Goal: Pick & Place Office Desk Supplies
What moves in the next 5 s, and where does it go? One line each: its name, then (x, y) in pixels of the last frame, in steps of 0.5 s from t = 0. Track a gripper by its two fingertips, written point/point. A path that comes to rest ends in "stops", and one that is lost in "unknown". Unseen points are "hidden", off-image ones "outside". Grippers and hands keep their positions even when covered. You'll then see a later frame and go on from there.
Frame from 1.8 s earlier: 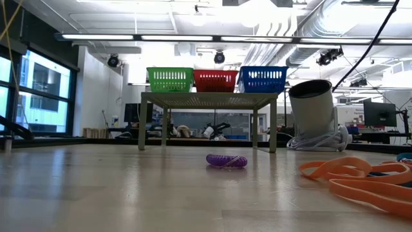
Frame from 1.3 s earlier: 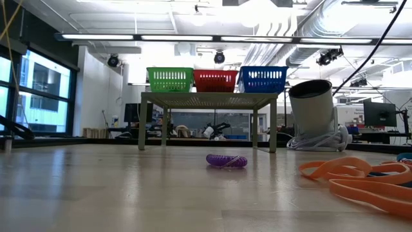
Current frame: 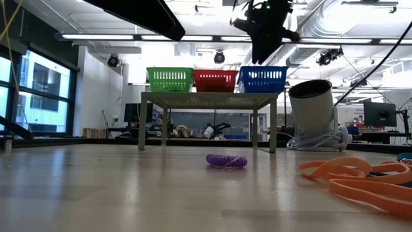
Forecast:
robot's left gripper: (185, 9)/outside (185, 10)/outside (182, 16)/(175, 6) (195, 24)/(192, 15) (216, 29)/(216, 16) (218, 35)/(219, 23) (218, 35)/(219, 24) (219, 35)/(220, 23) (221, 31)/(223, 19) stops
robot's right gripper: (254, 63)/(259, 63) (252, 60)/(258, 61) (257, 27)/(264, 29) (307, 9)/(311, 15) (319, 9)/(322, 17) (324, 16)/(327, 24) (332, 34)/(334, 40) (332, 32)/(334, 39) (325, 22)/(326, 30) (319, 14)/(321, 23) (315, 18)/(319, 33)

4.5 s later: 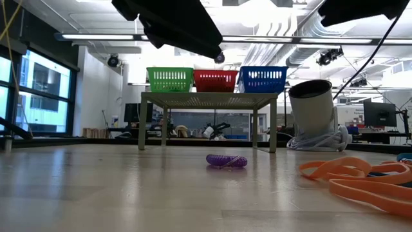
orange rubber band: (379, 196) (379, 196) (379, 196) (379, 196) (379, 196) (379, 196) (379, 196) (379, 196) (379, 196) (364, 181) (344, 160)
robot's left gripper: (221, 31)/(223, 19) (222, 30)/(224, 17) (216, 61)/(215, 55) (235, 77)/(236, 70) (314, 62)/(321, 49) (324, 76)/(333, 62) (305, 114)/(311, 118) (313, 104)/(324, 102) (332, 115)/(347, 115) (329, 135)/(344, 140) (323, 146)/(337, 153)
robot's right gripper: (319, 14)/(321, 23) (315, 18)/(319, 33) (316, 19)/(320, 35) (316, 18)/(320, 34) (316, 17)/(320, 34) (320, 19)/(323, 37) (322, 18)/(325, 38) (312, 28)/(317, 43) (310, 24)/(315, 41) stops

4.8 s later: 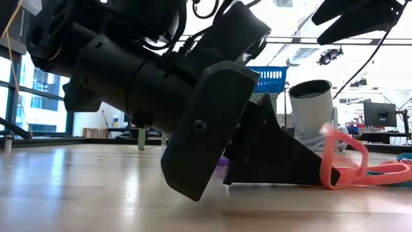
orange rubber band: (335, 169) (329, 161) (312, 155) (269, 140) (257, 114) (235, 56) hidden (37, 24) hidden hidden hidden
orange rubber band: (343, 159) (344, 162) (343, 162) (341, 160) (328, 174) (319, 184) stops
robot's left gripper: (323, 146)/(337, 152) (319, 157)/(328, 160) (321, 159)/(321, 159) (271, 120)/(271, 120) (279, 42)/(279, 42) outside outside outside outside outside (175, 11)/(175, 11)
robot's right gripper: (312, 24)/(317, 42) (312, 24)/(317, 42) (312, 24)/(317, 42) (312, 23)/(316, 41) (310, 41)/(315, 55) (312, 34)/(315, 55) (300, 28)/(305, 59) (287, 22)/(297, 59) outside/(298, 13) outside outside

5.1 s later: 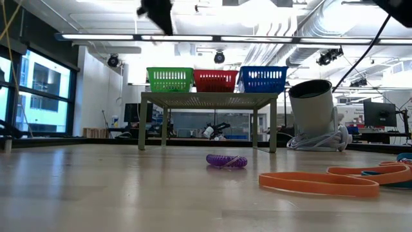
robot's left gripper: (172, 24)/(172, 24) (181, 52)/(181, 52) (182, 57)/(184, 57) (184, 53)/(186, 52) (174, 36)/(176, 33) (151, 13)/(152, 8) (160, 5)/outside outside (183, 2)/outside (188, 14)/(188, 10) (187, 23)/(187, 19)

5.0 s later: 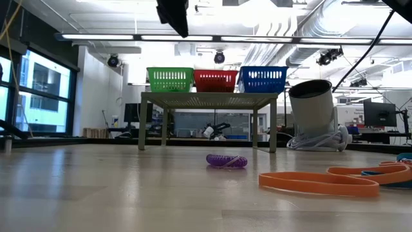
purple spiral coil band: (227, 161) (227, 161) (227, 161) (227, 161) (227, 161) (226, 159) (225, 151) (215, 152) (207, 156) (204, 158) (203, 160)
robot's left gripper: (187, 23)/(187, 19) (185, 26)/(185, 16) (169, 42)/(152, 13) (183, 87)/(156, 70) (208, 102)/(188, 89) (235, 136)/(220, 139) (232, 148)/(217, 158) (228, 151)/(216, 160) (226, 151)/(219, 159) (228, 150)/(223, 157) (230, 138)/(224, 147)

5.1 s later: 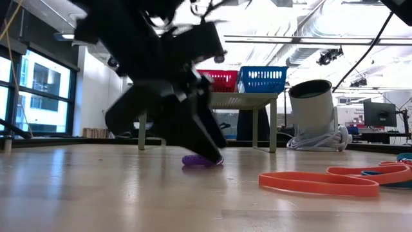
purple spiral coil band: (202, 160) (202, 160) (202, 160) (193, 160) (185, 160) (181, 152) (197, 112) (233, 9) hidden hidden (265, 1)
robot's left gripper: (226, 130)/(221, 140) (212, 129)/(209, 137) (202, 144)/(199, 151) (196, 164)/(195, 169) (194, 165)/(193, 166) (179, 140)/(179, 140) (201, 102)/(201, 102) outside outside outside outside
robot's right gripper: outside outside outside outside outside outside/(321, 11) outside/(317, 11) outside outside outside outside

